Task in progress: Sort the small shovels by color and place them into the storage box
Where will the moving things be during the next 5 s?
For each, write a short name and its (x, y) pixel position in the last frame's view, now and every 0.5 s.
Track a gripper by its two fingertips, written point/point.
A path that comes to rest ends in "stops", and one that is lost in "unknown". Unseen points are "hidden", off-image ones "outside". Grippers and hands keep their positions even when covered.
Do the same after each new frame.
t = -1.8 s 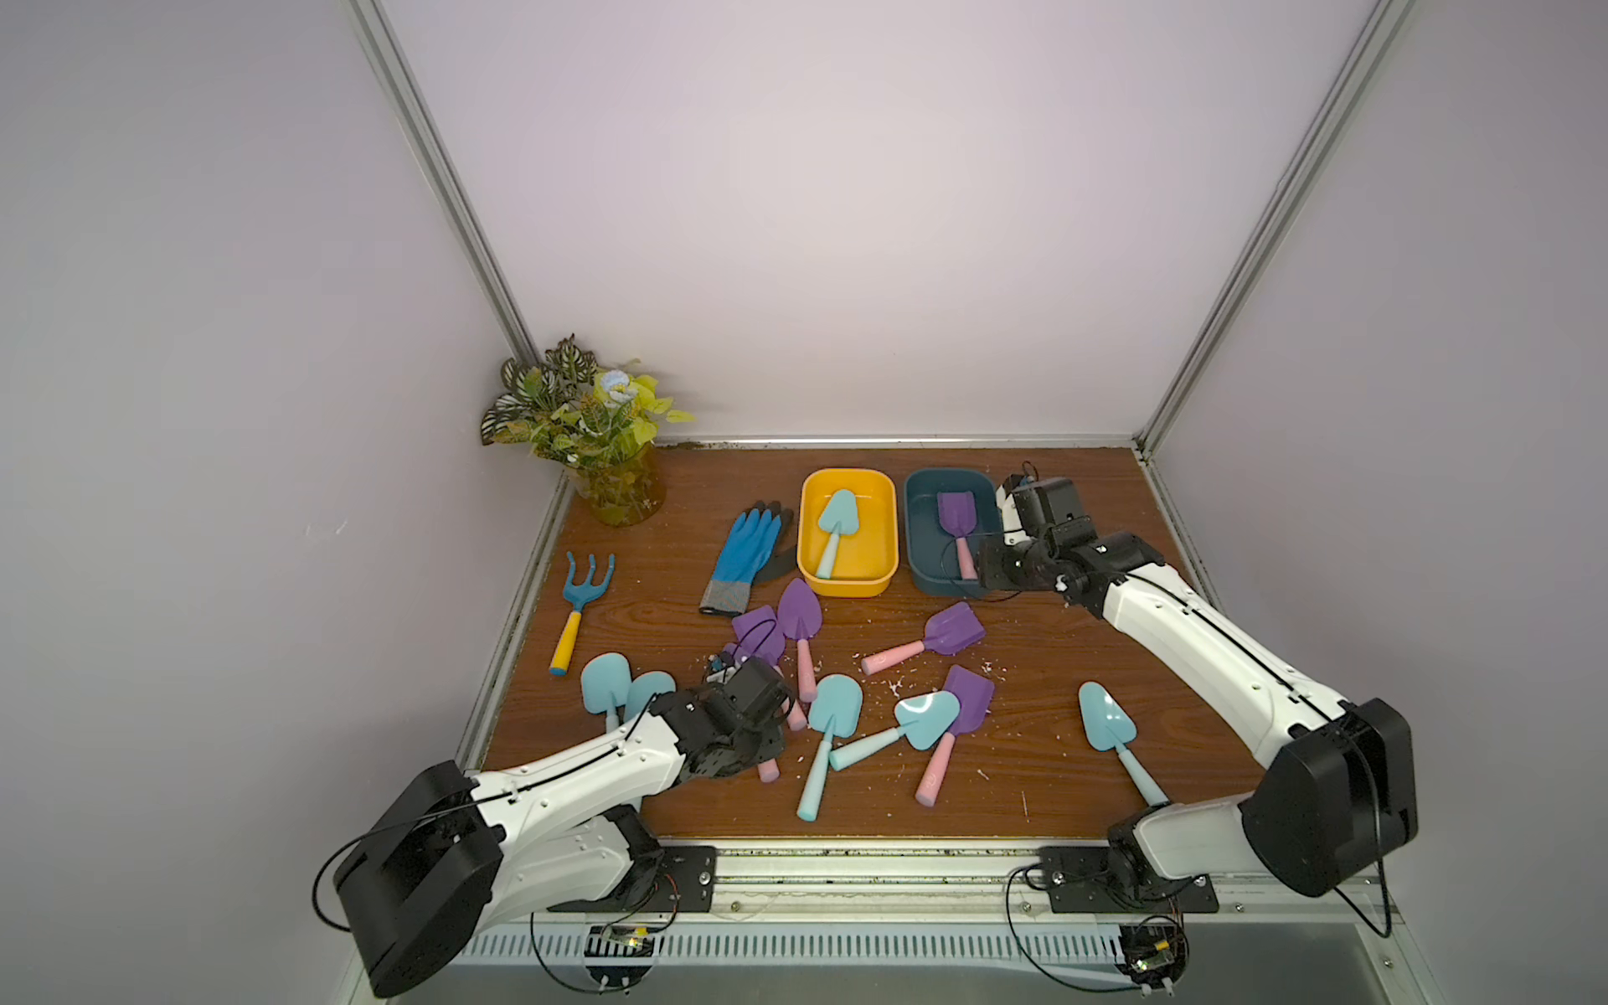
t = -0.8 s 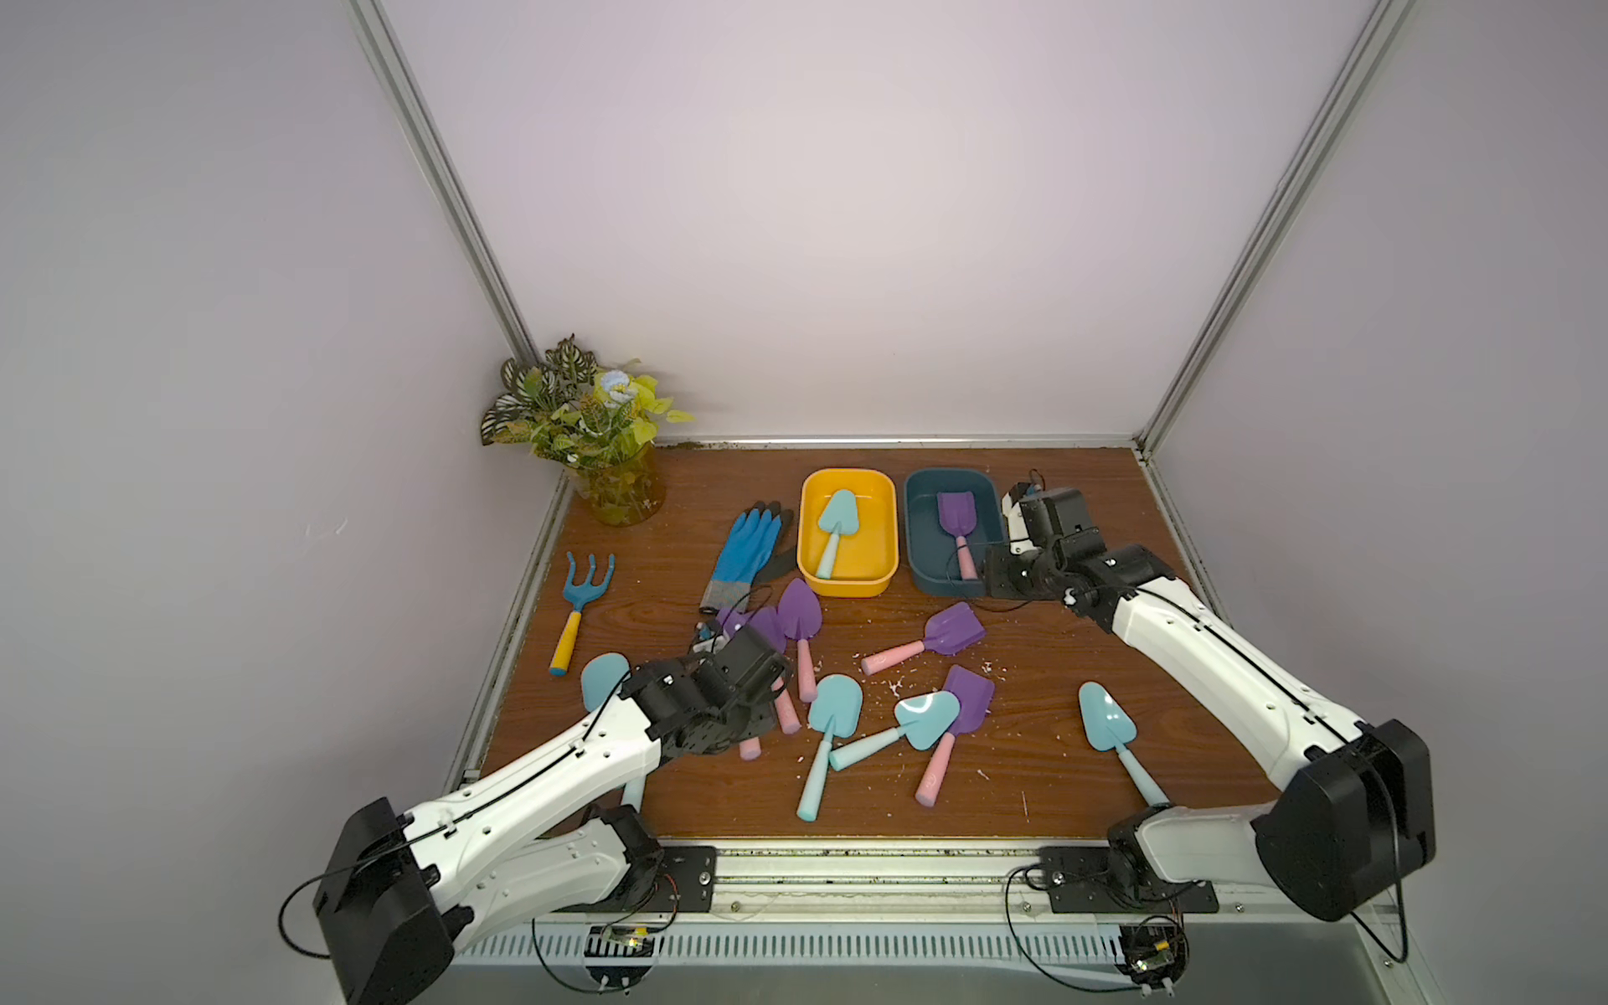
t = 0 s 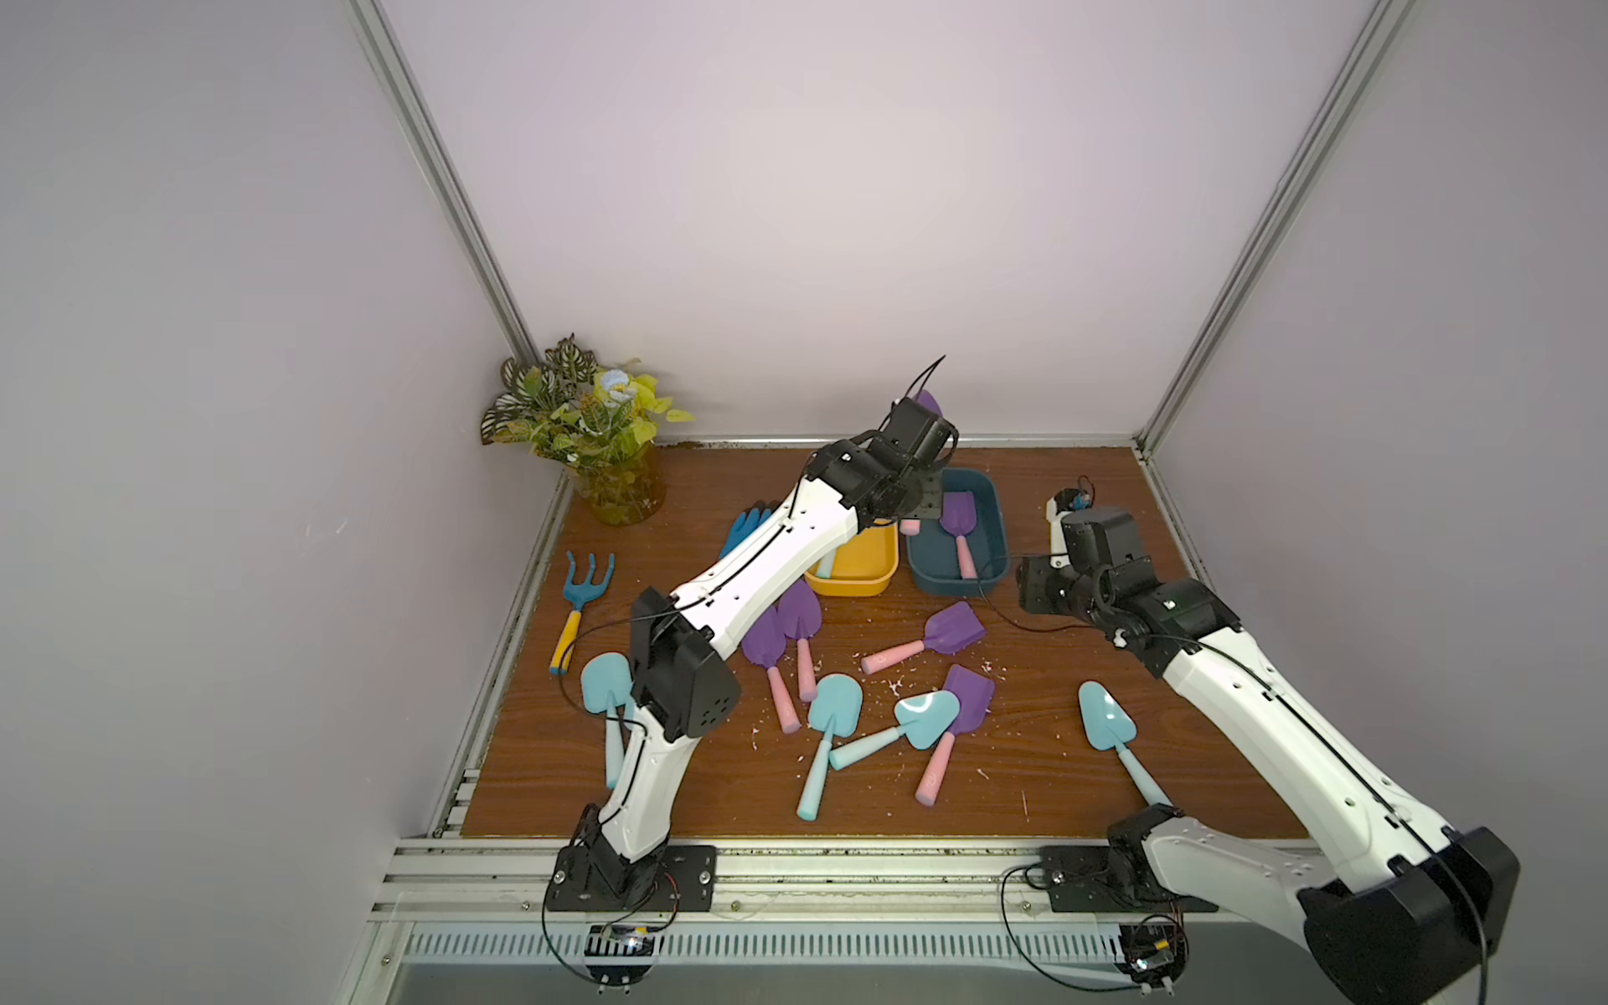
purple pointed shovel with pink handle: (920, 460) (960, 492) (957, 500) (951, 510) (946, 516) (941, 520) (936, 523) stops
robot's left gripper: (905, 496)/(921, 495) (946, 518)/(959, 517) (950, 530)/(962, 529) (942, 537)/(955, 536) (934, 536)/(947, 535) (931, 542)/(943, 540) (933, 541)/(946, 539) (931, 540)/(949, 538) (933, 526)/(962, 523) (865, 491)/(905, 489) (724, 574)/(768, 570)
robot's right gripper: (1018, 568)/(1050, 570) (1022, 573)/(1054, 575) (1020, 580)/(1052, 583) (1021, 581)/(1053, 583) (1023, 582)/(1056, 583) (1022, 586)/(1054, 586) (1024, 586)/(1056, 587) (1025, 586)/(1058, 587) (1030, 585)/(1063, 587) (1024, 583)/(1054, 588) (962, 637)/(989, 642)

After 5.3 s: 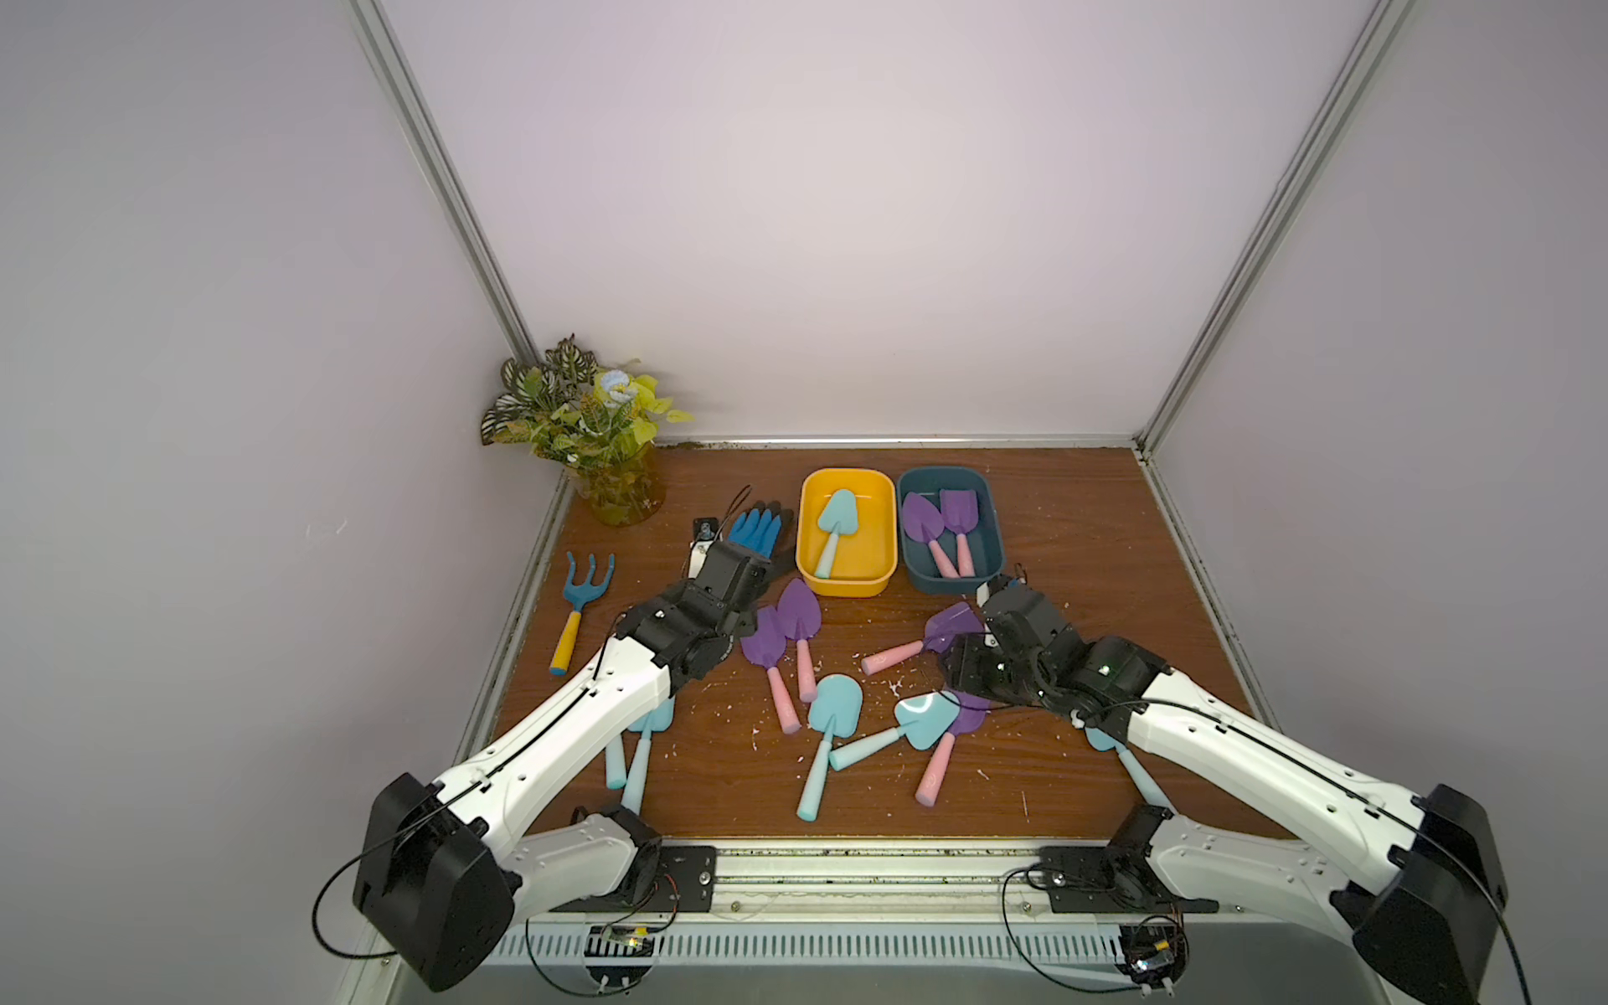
light blue pointed shovel: (902, 729) (902, 729) (902, 729) (902, 729) hidden (896, 721) (890, 710) (892, 691) (904, 656) (882, 495) (868, 496)
robot's left gripper: (694, 596)/(739, 590) (678, 615)/(726, 609) stops
robot's right gripper: (938, 657)/(964, 664) (875, 710)/(900, 723) (842, 726)/(870, 746) (834, 736)/(862, 758) (832, 746)/(856, 766) (840, 752)/(863, 771) (850, 754)/(866, 766) (861, 734)/(875, 744) (875, 703)/(890, 712) (866, 549)/(880, 553) (845, 520)/(857, 523)

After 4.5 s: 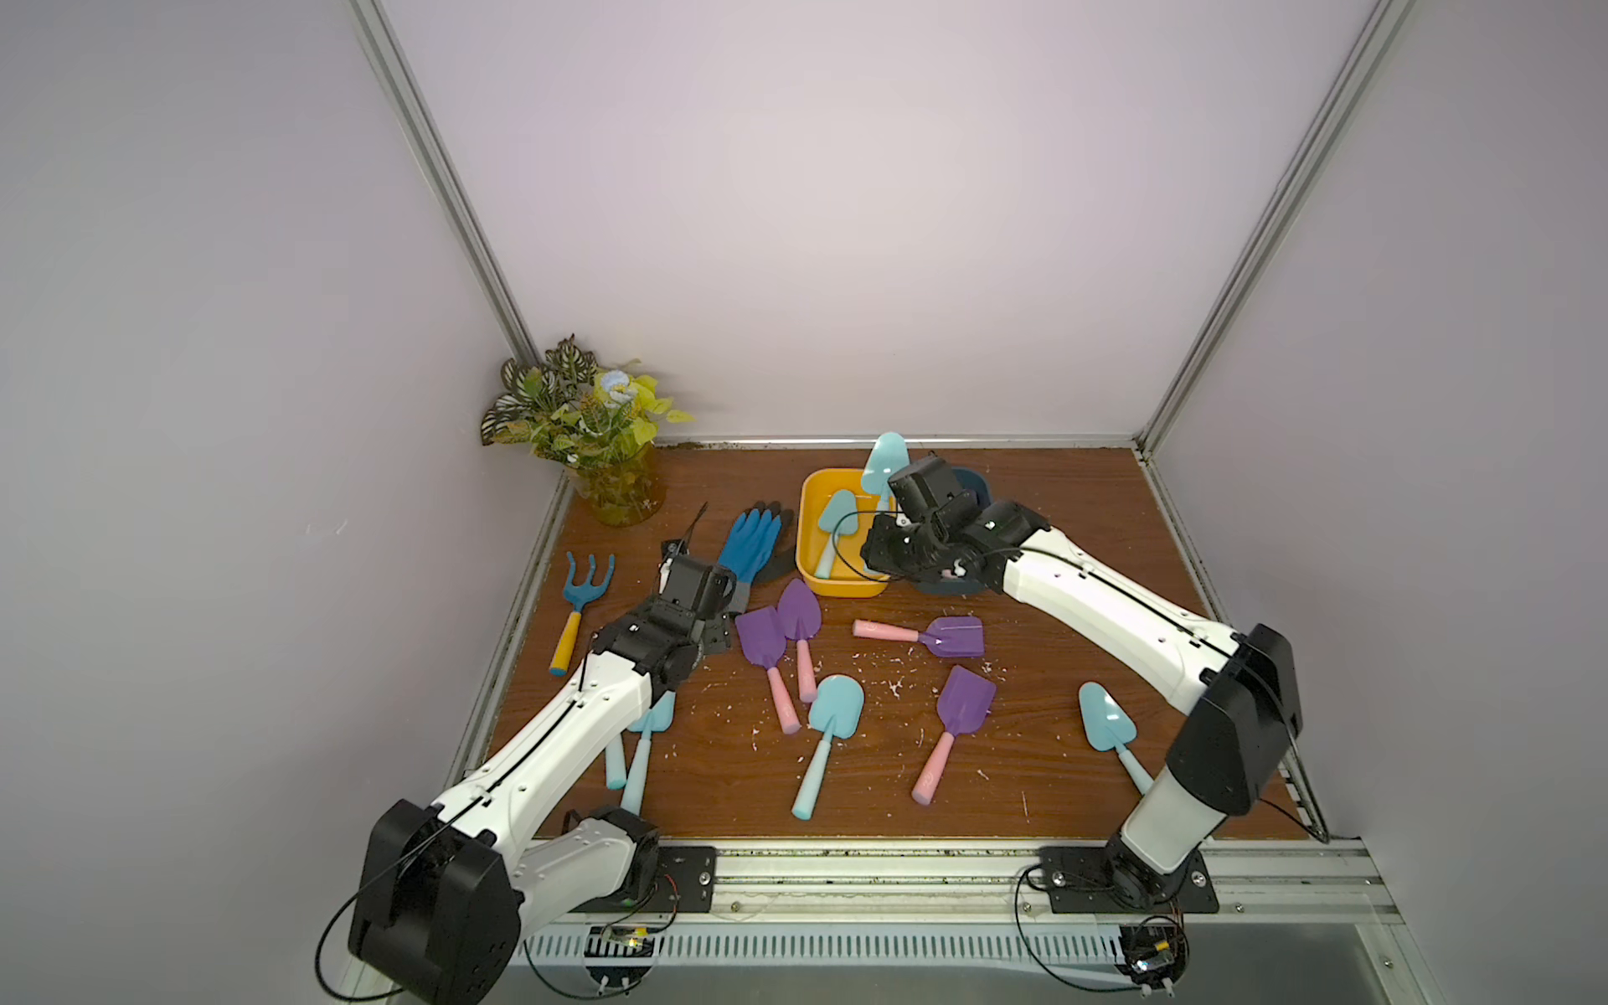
light blue pointed shovel: (882, 495) (868, 496) (854, 497) (854, 504) (855, 509) (856, 514) (857, 518) (854, 525) (857, 528) stops
robot's right gripper: (866, 548)/(880, 553) (845, 520)/(857, 523) (854, 536)/(867, 538) (856, 545)/(868, 547) (857, 547)/(869, 549) (858, 551)/(870, 553) (856, 554)/(868, 555) (855, 562)/(868, 564) (852, 560)/(869, 561) (853, 545)/(873, 546) (874, 511)/(900, 511)

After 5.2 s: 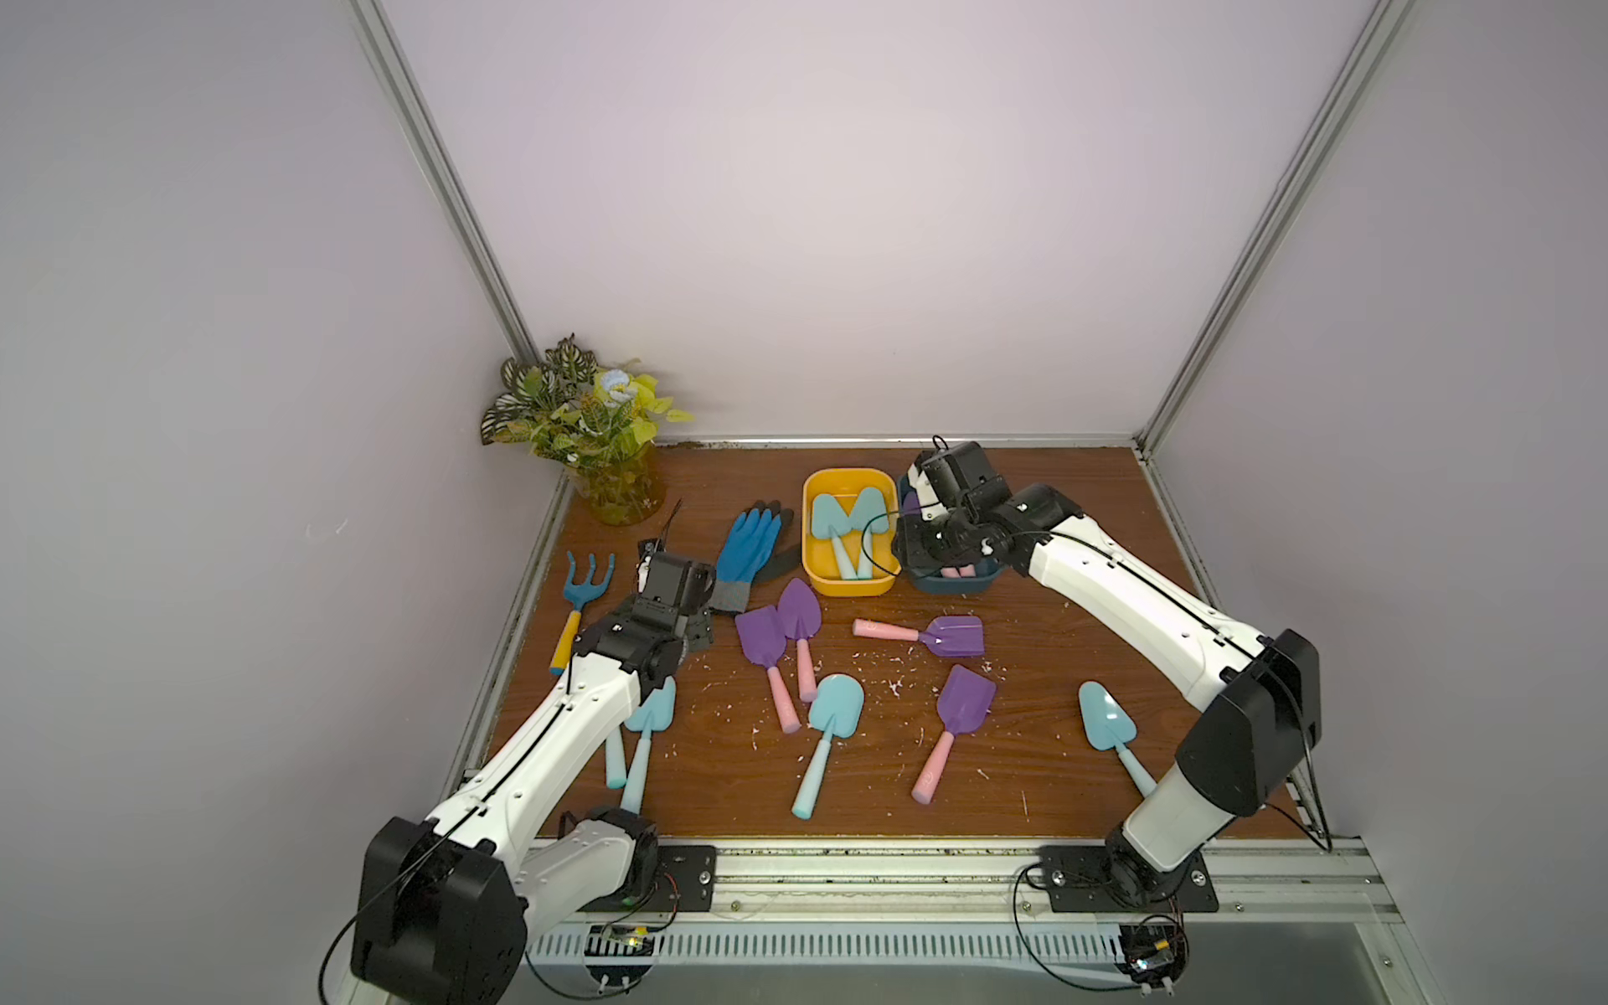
light blue rounded shovel: (827, 739) (827, 739) (827, 739) (829, 739) (839, 741) (838, 741) (837, 741) (837, 741) (838, 741) (839, 740) (841, 686)
robot's left gripper: (645, 624)/(691, 611) (689, 654)/(729, 644) (760, 726)/(799, 725) (772, 766)/(812, 773) (785, 775)/(825, 786) (830, 771)/(871, 775) (827, 782)/(869, 783) (837, 787)/(867, 787) (839, 790)/(861, 790) (834, 795)/(850, 795) (833, 770)/(850, 772)
robot's right gripper: (894, 542)/(920, 542) (928, 591)/(955, 587) (947, 613)/(974, 609) (962, 616)/(991, 615) (962, 618)/(990, 616) (968, 618)/(997, 616) (974, 615)/(1004, 613) (978, 615)/(1007, 612) (977, 618)/(1005, 615) (970, 617)/(999, 614) (970, 607)/(998, 605)

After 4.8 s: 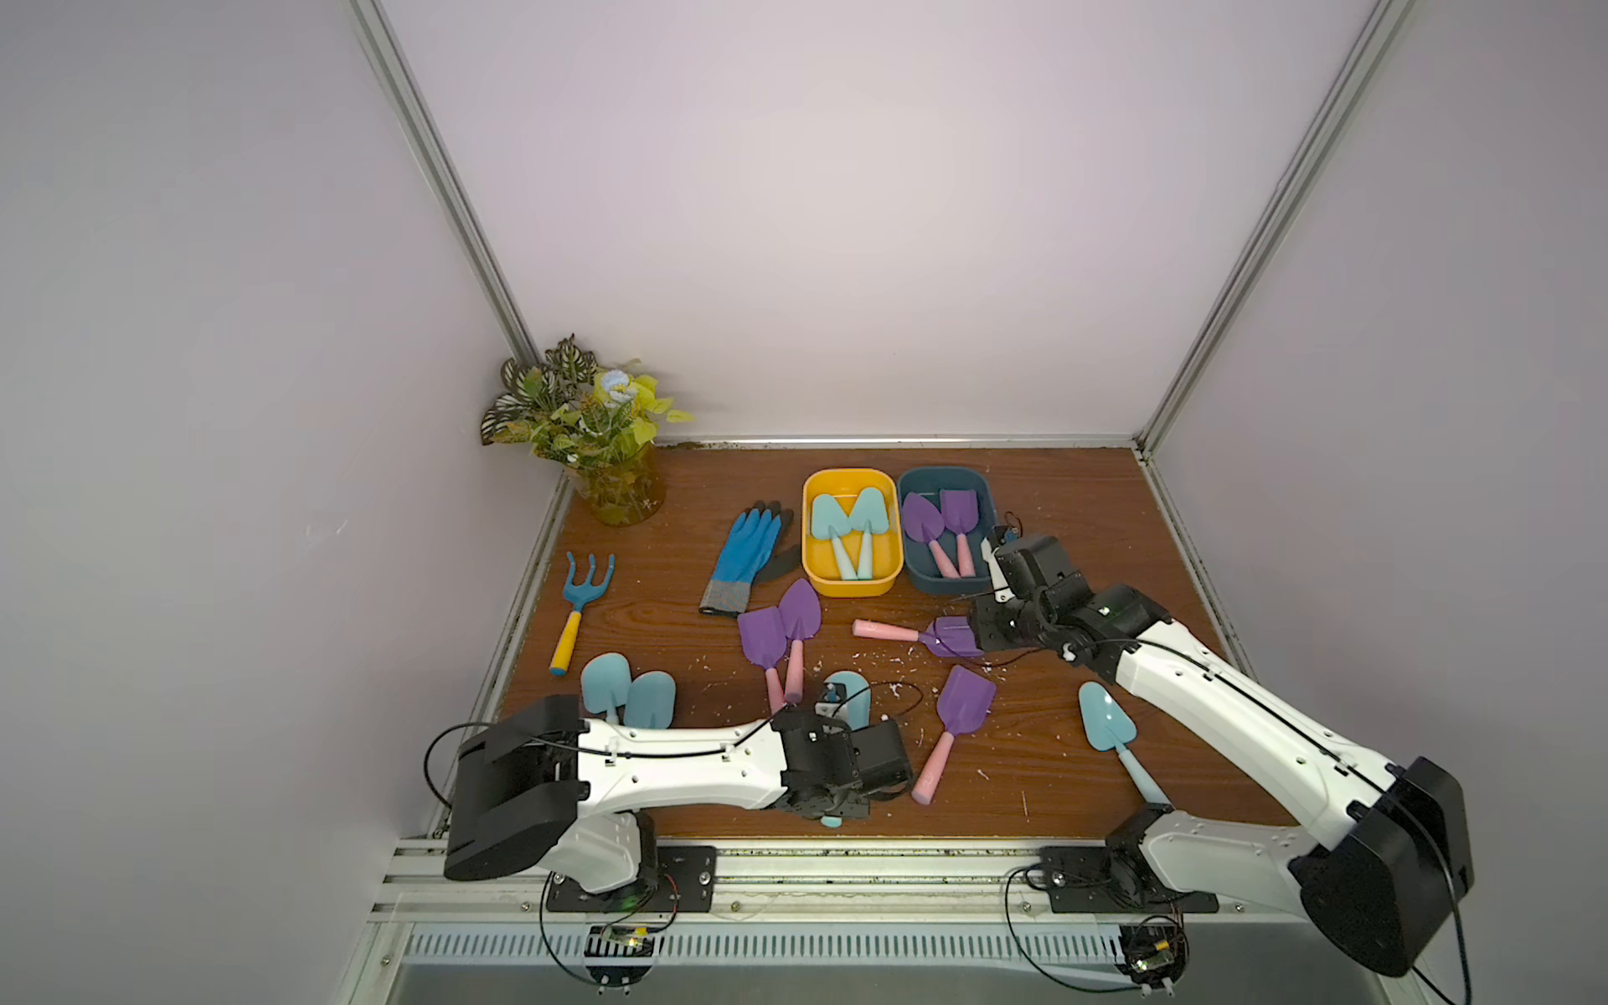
light blue rounded shovel: (839, 739) (845, 607) (849, 502) (853, 513) (856, 521) stops
robot's left gripper: (831, 790)/(848, 790) (835, 633)/(852, 633) (835, 534)/(849, 535) (847, 541)/(859, 541) (847, 547)/(859, 547) (847, 553)/(859, 554) (847, 554)/(859, 554) (847, 559)/(860, 559) (844, 559)/(865, 559) (843, 518)/(875, 517) (796, 546)/(835, 545)

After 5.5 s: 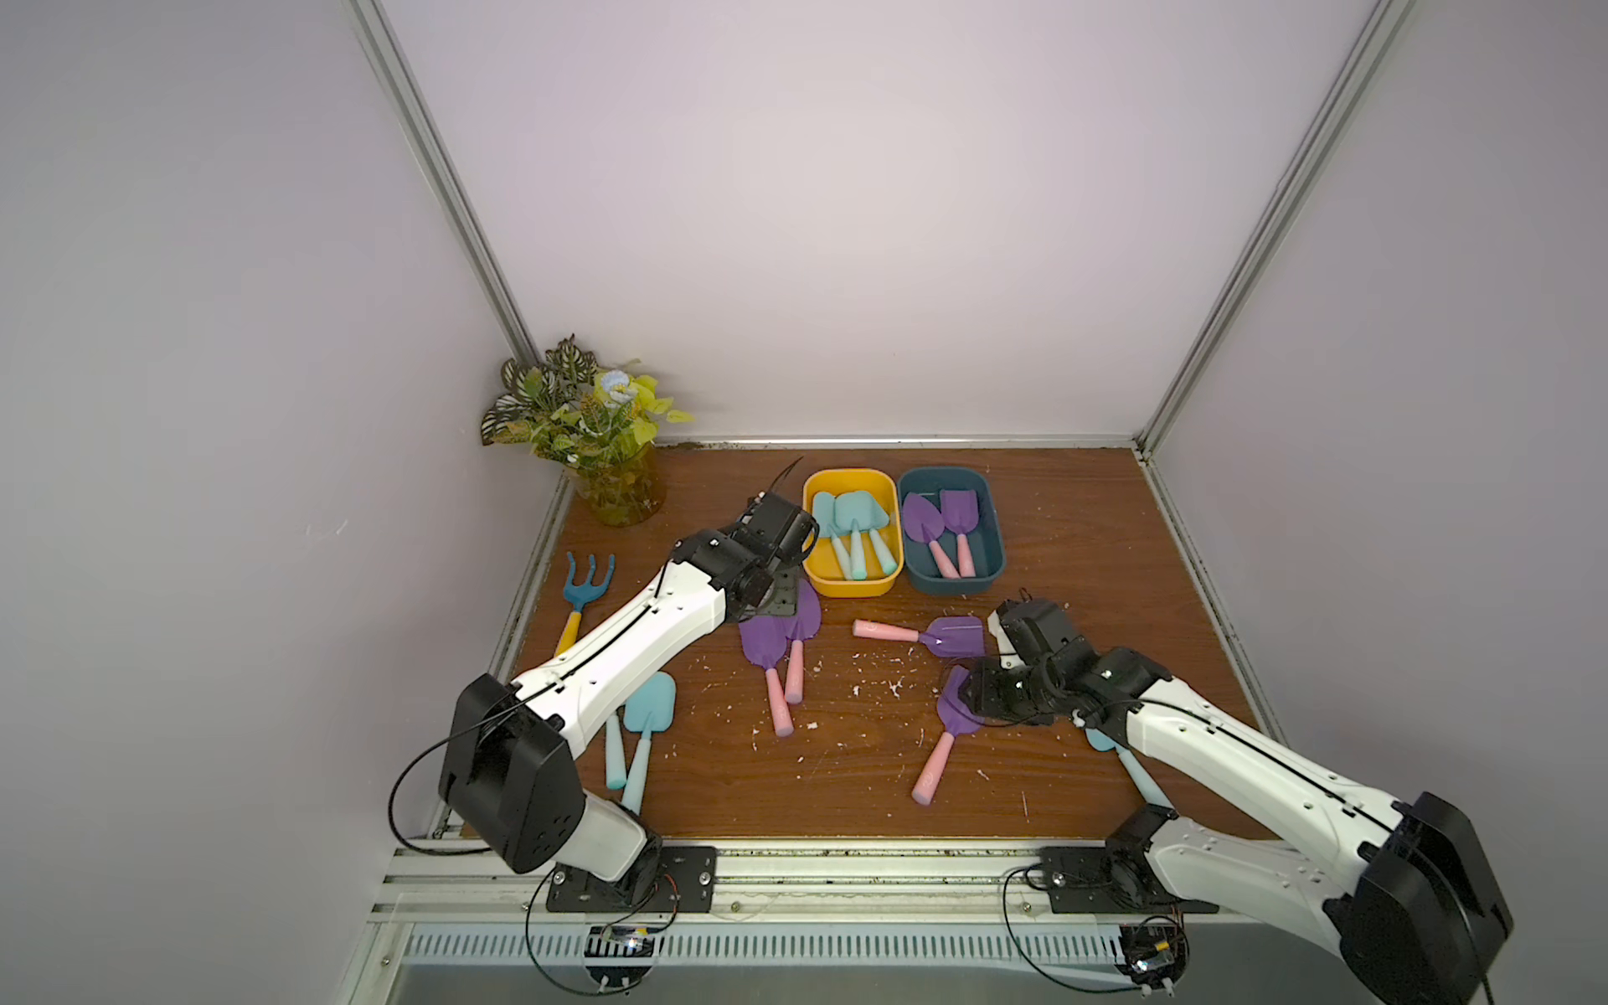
purple square shovel with pink handle: (952, 729) (952, 729) (952, 729) (950, 729) (953, 729) (975, 700) (1010, 636) (1022, 548) (992, 508) (958, 499) (950, 505)
robot's left gripper: (740, 591)/(782, 590) (716, 612)/(762, 610) (710, 613)/(756, 609) (701, 616)/(748, 611) (704, 613)/(750, 608) (703, 611)/(748, 603) (706, 612)/(749, 604) (712, 599)/(755, 591) (701, 600)/(742, 587) (693, 604)/(737, 592) (686, 598)/(732, 588)
robot's right gripper: (958, 689)/(984, 695) (933, 726)/(962, 734) (919, 753)/(953, 765) (914, 762)/(946, 774) (920, 772)/(939, 780) (947, 745)/(962, 752) (983, 674)/(999, 681) (1007, 589)/(1023, 592) (986, 543)/(1000, 544) (958, 536)/(971, 536) (948, 534)/(960, 534)

